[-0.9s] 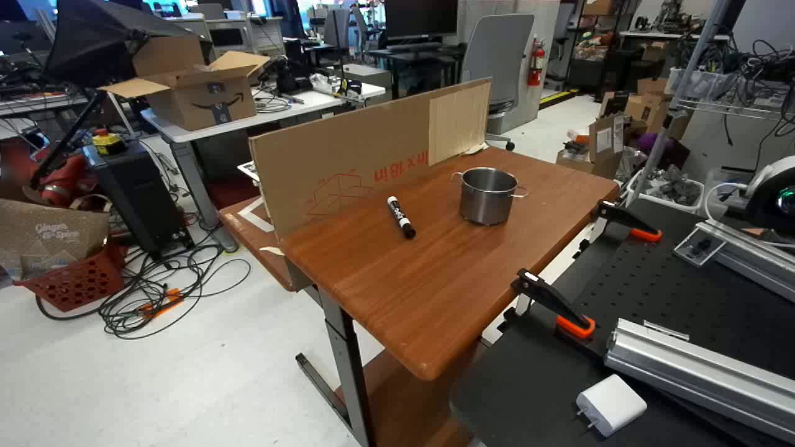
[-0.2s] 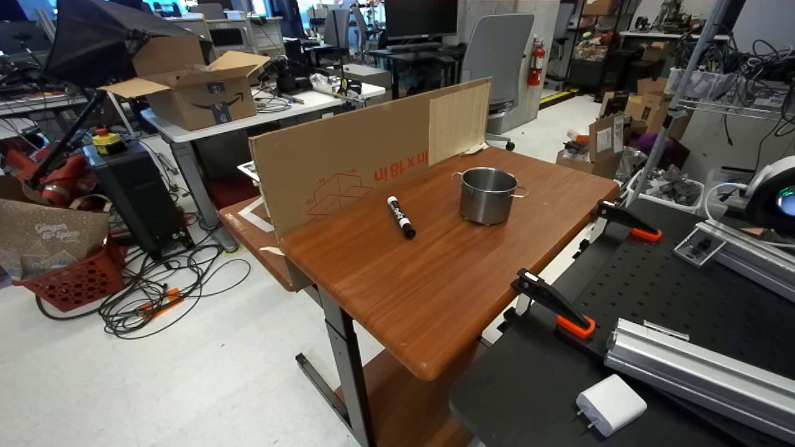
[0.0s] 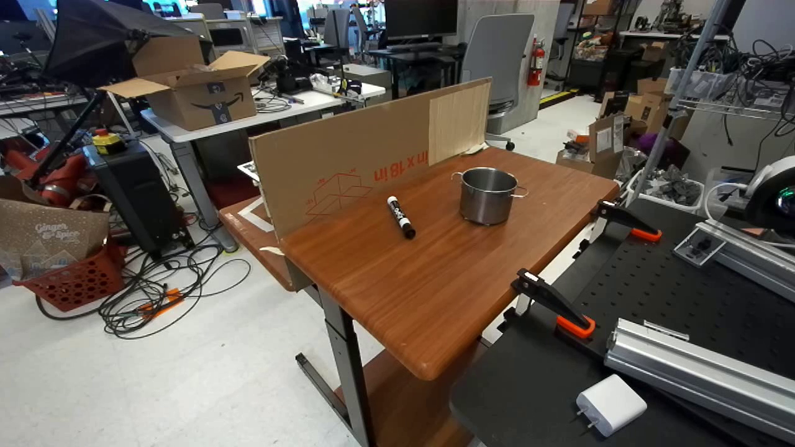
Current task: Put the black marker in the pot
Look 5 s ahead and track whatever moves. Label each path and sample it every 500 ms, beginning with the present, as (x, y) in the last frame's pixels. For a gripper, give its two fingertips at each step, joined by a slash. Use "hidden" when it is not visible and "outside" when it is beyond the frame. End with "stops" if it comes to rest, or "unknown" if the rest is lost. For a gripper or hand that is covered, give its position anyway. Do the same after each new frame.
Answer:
black and white marker: (401, 217) (401, 217) (401, 217) (401, 217) (401, 217) (401, 217) (401, 217) (401, 217) (401, 217) (401, 216) (404, 192)
gripper: outside outside (492, 17)/outside (447, 76)/(386, 59) (423, 131)/(364, 122) (428, 179)/(374, 178) (431, 204)/(380, 208) (439, 218)/(390, 226) (423, 228)/(395, 234) (412, 227)/(401, 229) (411, 198)/(400, 200)

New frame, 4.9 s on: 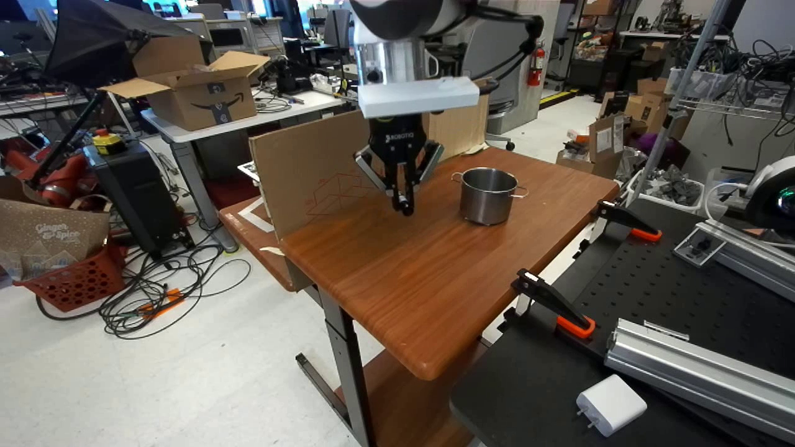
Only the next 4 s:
black and white marker: (399, 197) (437, 153) (486, 151) (496, 151) (494, 167) (492, 182) (490, 192) (489, 199) (489, 199)
gripper: (409, 206)/(398, 208) (452, 157)/(440, 159) (501, 155)/(489, 158) (514, 153)/(502, 156) (508, 173)/(497, 176) (504, 178)/(493, 180) (506, 185)/(488, 190) (512, 170)/(466, 180) (510, 140)/(458, 148)

